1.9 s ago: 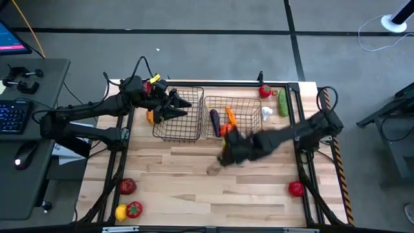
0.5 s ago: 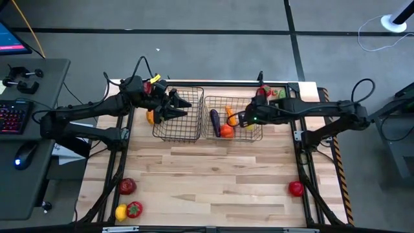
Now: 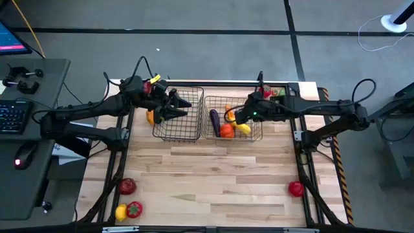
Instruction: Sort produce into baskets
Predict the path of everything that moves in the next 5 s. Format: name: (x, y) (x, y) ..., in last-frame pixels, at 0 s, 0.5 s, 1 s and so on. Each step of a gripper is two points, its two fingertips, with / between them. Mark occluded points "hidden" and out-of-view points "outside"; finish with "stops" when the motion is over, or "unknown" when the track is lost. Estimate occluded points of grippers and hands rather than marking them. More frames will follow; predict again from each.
white garlic bulb: hidden (267, 113) (267, 113) (267, 113) (267, 113) (267, 112) (270, 110) (272, 107) (272, 107) (271, 108) (266, 91)
robot's right gripper: (237, 114)/(248, 111) (262, 95)/(275, 98) (267, 105)/(277, 110) (266, 105)/(275, 112) (266, 106)/(273, 114) (265, 109)/(272, 117) (263, 107)/(271, 115) (270, 103)/(276, 112) (271, 104)/(277, 112) (271, 107)/(277, 112) (267, 93)/(272, 97)

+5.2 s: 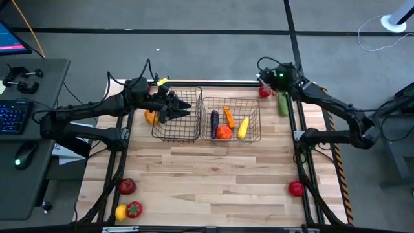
white garlic bulb: (263, 80) (254, 93) (245, 107) (238, 118) stops
robot's right gripper: (263, 77)/(268, 81) (239, 112)/(244, 110) (236, 114)/(243, 110) (235, 118)/(239, 113) (255, 164)/(261, 159) (281, 175)/(291, 169) (290, 183)/(300, 176) (294, 192)/(301, 182) (294, 195)/(300, 184) (294, 196)/(299, 184) (291, 197)/(298, 183)

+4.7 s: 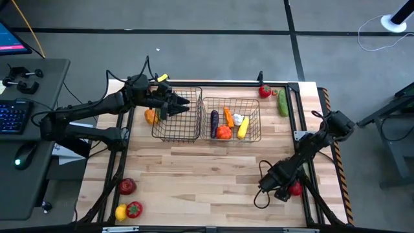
bright red apple: (294, 188) (296, 191) hidden hidden (196, 106) (179, 110) (180, 116) (183, 119) (188, 119) (187, 116) (187, 116)
robot's left gripper: (190, 102)/(189, 108) (189, 103)/(189, 109) (189, 104)/(189, 110) (189, 96)/(184, 102) (174, 92)/(164, 99) (169, 89)/(159, 96) (171, 90)/(161, 95) (171, 95)/(160, 100) (187, 123)/(188, 127) (164, 159)/(170, 167) (150, 167)/(156, 176)
robot's right gripper: (290, 195)/(296, 181) (291, 199)/(298, 185) (294, 204)/(300, 191) (244, 150)/(250, 141) (187, 110)/(191, 104) (172, 109)/(177, 103) (173, 107)/(178, 102) (173, 100)/(180, 92) (207, 88)/(213, 78) (259, 102)/(270, 88) (266, 111)/(276, 96)

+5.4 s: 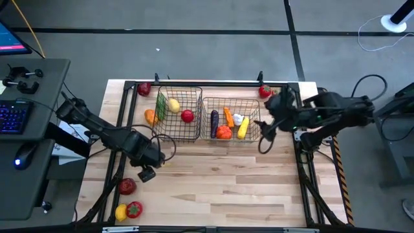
dark red pomegranate: (127, 186) (127, 186) (127, 186) (127, 190) hidden hidden hidden hidden (169, 130) stops
robot's left gripper: (137, 162)/(144, 175) (125, 172)/(133, 185) (124, 177)/(130, 192) (123, 181)/(129, 197) (125, 181)/(129, 195) (163, 155)/(169, 165) (199, 115)/(205, 125) (166, 113)/(174, 124) (164, 119)/(175, 131) (137, 180)/(146, 196) (123, 205)/(135, 220)
robot's right gripper: (255, 121)/(265, 104) (254, 138)/(262, 122) (245, 156)/(254, 142) (242, 162)/(250, 148) (241, 162)/(249, 148) (243, 156)/(251, 143) (247, 150)/(255, 138) (246, 146)/(255, 134) stops

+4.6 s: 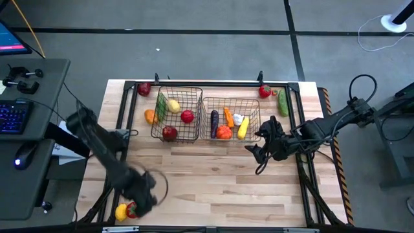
red tomato with green stem: (134, 210) hidden hidden (134, 210) (134, 210) hidden hidden (133, 209) (133, 210) hidden (157, 175)
robot's left gripper: (131, 192)/(140, 208) (126, 203)/(138, 218) (128, 202)/(139, 216) (140, 188)/(147, 199) (143, 178)/(149, 186) (130, 207)/(136, 221) (129, 201)/(134, 215) (128, 201)/(135, 218) (125, 197)/(133, 214) (129, 196)/(136, 212) (153, 172)/(158, 183)

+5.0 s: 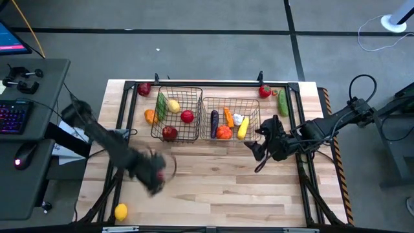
red tomato with green stem: (157, 175) (180, 112) (184, 104) stops
yellow lemon: (121, 212) (121, 212) (121, 212) (121, 212) (121, 210) (141, 181) (161, 152) (180, 122) (184, 127) (188, 133) (190, 135)
robot's left gripper: (153, 172)/(158, 183) (170, 108)/(182, 116) (167, 142)/(176, 152) (125, 194)/(126, 211) (119, 201)/(119, 218) (121, 204)/(121, 220) (134, 193)/(133, 204) (176, 117)/(184, 126) (174, 94)/(184, 100) (181, 103)/(191, 114) (188, 85)/(198, 94)
robot's right gripper: (245, 143)/(255, 131) (242, 134)/(253, 125) (241, 132)/(252, 123) (241, 134)/(252, 123) (241, 134)/(252, 123) (241, 134)/(252, 123) (242, 133)/(253, 122) (242, 134)/(253, 122) (242, 134)/(253, 122) (234, 117)/(245, 110) (254, 82)/(268, 84)

